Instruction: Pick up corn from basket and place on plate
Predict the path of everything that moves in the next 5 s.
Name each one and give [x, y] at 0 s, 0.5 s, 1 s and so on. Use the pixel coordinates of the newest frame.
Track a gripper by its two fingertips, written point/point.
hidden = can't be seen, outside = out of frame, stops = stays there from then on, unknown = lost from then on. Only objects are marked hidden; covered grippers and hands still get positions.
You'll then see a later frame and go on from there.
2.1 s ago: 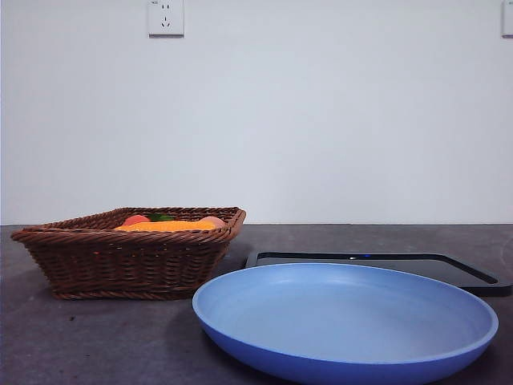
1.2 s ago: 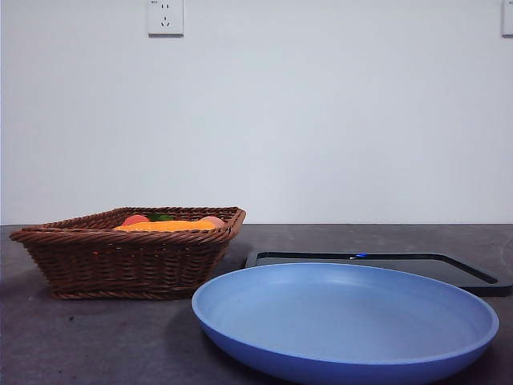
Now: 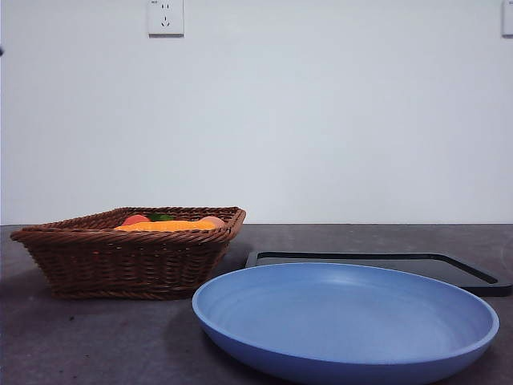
blue plate: [345, 322] [345, 322] [345, 322] [347, 302] [351, 232] [361, 173] [374, 167] [376, 167] [368, 187] [351, 213] [339, 208]
orange-yellow corn cob: [165, 235] [165, 235] [165, 235] [165, 235] [165, 235] [165, 235] [163, 232] [163, 213] [200, 155] [268, 127] [308, 167]
left gripper: outside [8, 39]/[14, 34] [8, 39]/[14, 34] [20, 46]/[26, 41] [62, 98]/[85, 91] [107, 189]/[153, 183] [130, 232]/[166, 234] [140, 231]/[168, 231] [184, 188]/[209, 174] [252, 167]/[278, 148] [275, 196]/[305, 193]
right gripper: outside [446, 189]/[491, 221] [425, 261]/[463, 281] [427, 278]/[444, 285] [433, 212]/[442, 219] [441, 161]/[450, 169] [453, 156]/[462, 163] [456, 155]/[464, 163] [447, 175]/[455, 182] [431, 205]/[438, 211] [420, 205]/[426, 211]

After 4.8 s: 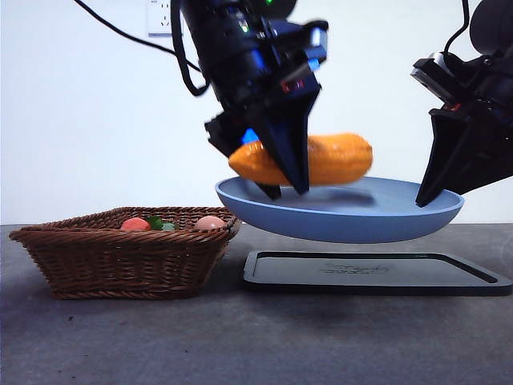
blue plate: [340, 209] [339, 207] [346, 210] [353, 240] [355, 257] stops
orange-yellow corn cob: [301, 160] [319, 177] [334, 187] [351, 225] [360, 247] stops
left gripper: [277, 198]/[304, 193] [272, 194]/[306, 193] [273, 131]/[311, 117] [236, 77]/[272, 58] [214, 45]/[249, 23] [207, 47]/[243, 26] [201, 44]/[216, 37] [230, 40]/[238, 36] [233, 101]/[240, 95] [218, 141]/[226, 136] [200, 125]/[207, 121]
right gripper: [420, 205]/[426, 211] [419, 205]/[426, 211] [427, 208]/[434, 214] [429, 237]/[436, 241] [425, 251]/[438, 262] [441, 154]/[469, 174] [466, 40]/[479, 48] [474, 94]/[484, 102] [450, 122]/[459, 130] [439, 119]/[447, 128] [438, 118]/[446, 127]

